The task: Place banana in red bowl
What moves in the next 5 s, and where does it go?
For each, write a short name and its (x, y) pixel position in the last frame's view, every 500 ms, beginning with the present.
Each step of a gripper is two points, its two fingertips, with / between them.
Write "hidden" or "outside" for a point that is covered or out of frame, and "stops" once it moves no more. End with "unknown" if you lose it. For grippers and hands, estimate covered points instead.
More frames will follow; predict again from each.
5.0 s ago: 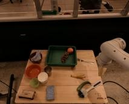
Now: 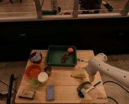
robot's right gripper: (91, 82)/(83, 70) (90, 82)/(82, 70) (89, 82)/(82, 70) (89, 83)/(82, 71) (89, 83)/(82, 71) (88, 83)/(80, 71) (86, 82)/(78, 71) (84, 82)/(77, 70) (83, 81)/(77, 71) (80, 77)/(79, 75) (80, 76)/(79, 75)

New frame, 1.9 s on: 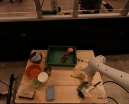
yellow banana: (78, 76) (78, 76) (78, 76) (78, 76) (78, 76) (78, 76) (78, 77) (78, 76) (76, 75) (72, 74) (68, 72)
robot's right gripper: (89, 83)/(82, 71) (88, 83)/(80, 71) (86, 82)/(78, 71) (84, 82)/(77, 70) (83, 81)/(77, 71) (81, 78)/(78, 74) (80, 76)/(79, 75) (80, 75)/(79, 74) (79, 73)/(79, 73) (75, 72)/(74, 72) (69, 71)/(68, 71)

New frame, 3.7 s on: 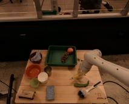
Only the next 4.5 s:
yellow banana: (78, 76) (74, 74) (71, 73) (67, 72) (63, 71) (60, 69) (56, 68) (52, 67) (49, 65) (46, 64)
robot's right gripper: (80, 74)/(79, 74) (78, 73)/(78, 72) (71, 72)/(71, 71) (66, 71)/(66, 70) (61, 69)/(60, 69) (56, 68)/(55, 67) (54, 67)/(53, 66) (51, 65)/(50, 65) (48, 64)/(48, 64) (46, 64)/(46, 63)

